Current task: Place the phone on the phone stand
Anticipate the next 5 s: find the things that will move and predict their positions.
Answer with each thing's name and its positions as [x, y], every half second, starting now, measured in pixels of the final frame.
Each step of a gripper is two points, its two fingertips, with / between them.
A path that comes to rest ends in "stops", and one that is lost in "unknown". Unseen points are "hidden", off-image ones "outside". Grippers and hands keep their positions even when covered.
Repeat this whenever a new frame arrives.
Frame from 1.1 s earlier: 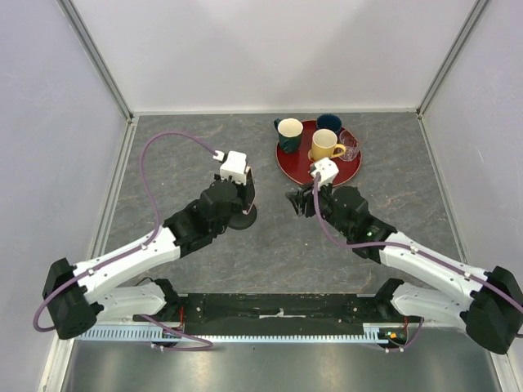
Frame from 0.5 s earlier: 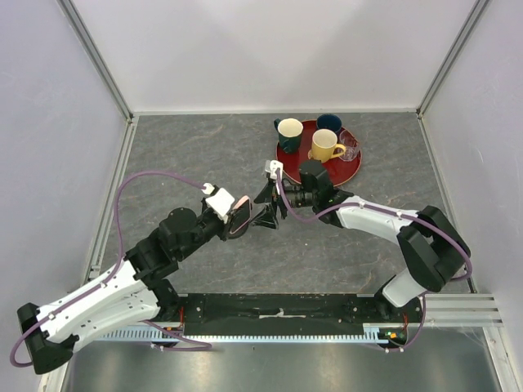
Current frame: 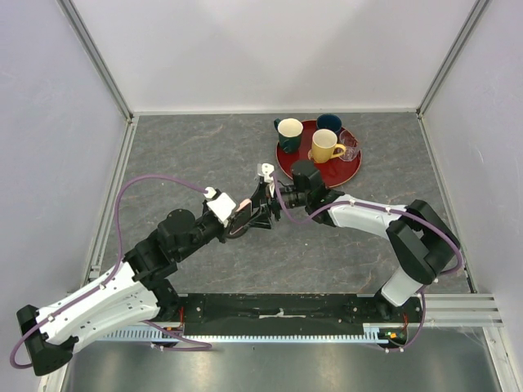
phone in pink case: [240, 216] [238, 214] [236, 216] [247, 222] stops
black round-base phone stand: [235, 223] [233, 225] [230, 226] [240, 229] [247, 229] [248, 226] [248, 226] [248, 226] [248, 230] [250, 234] [253, 233]
robot's left gripper: [242, 208]/[243, 210] [240, 205]/[241, 207] [235, 202]/[236, 203] [253, 217]/[254, 218] [252, 203]/[253, 204] [251, 210]/[252, 212] stops
robot's right gripper: [245, 225]/[245, 209] [245, 214]/[245, 214] [247, 208]/[247, 208] [266, 222]/[275, 202] [275, 239]/[282, 215] [267, 237]/[274, 212] [259, 230]/[264, 204] [253, 228]/[256, 207] [252, 225]/[253, 215] [251, 224]/[253, 217] [253, 225]/[260, 218]

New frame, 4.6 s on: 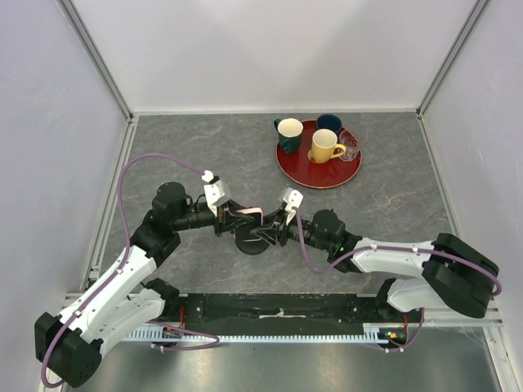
phone in pink case: [249, 225] [249, 218] [249, 205] [247, 187] [238, 169] [237, 160] [236, 156] [235, 151] stops
black round-base phone stand: [252, 236] [253, 232] [255, 220] [253, 202] [243, 186] [242, 177] [241, 173] [240, 169] stops
robot's left gripper: [253, 213]/[253, 215] [252, 210]/[253, 214] [233, 185]/[247, 202] [218, 175]/[235, 190] [215, 174]/[233, 187] [215, 174]/[232, 187] [215, 174]/[233, 187] [216, 174]/[233, 187] [216, 174]/[233, 187] [216, 175]/[233, 187] [196, 168]/[217, 177]
robot's right gripper: [252, 227]/[256, 220] [253, 225]/[260, 218] [257, 217]/[262, 211] [255, 193]/[257, 187] [248, 174]/[249, 168] [247, 165]/[248, 160] [247, 165]/[249, 159] [244, 157]/[247, 152] [247, 163]/[257, 150] [277, 171]/[297, 160] [338, 169]/[368, 171]

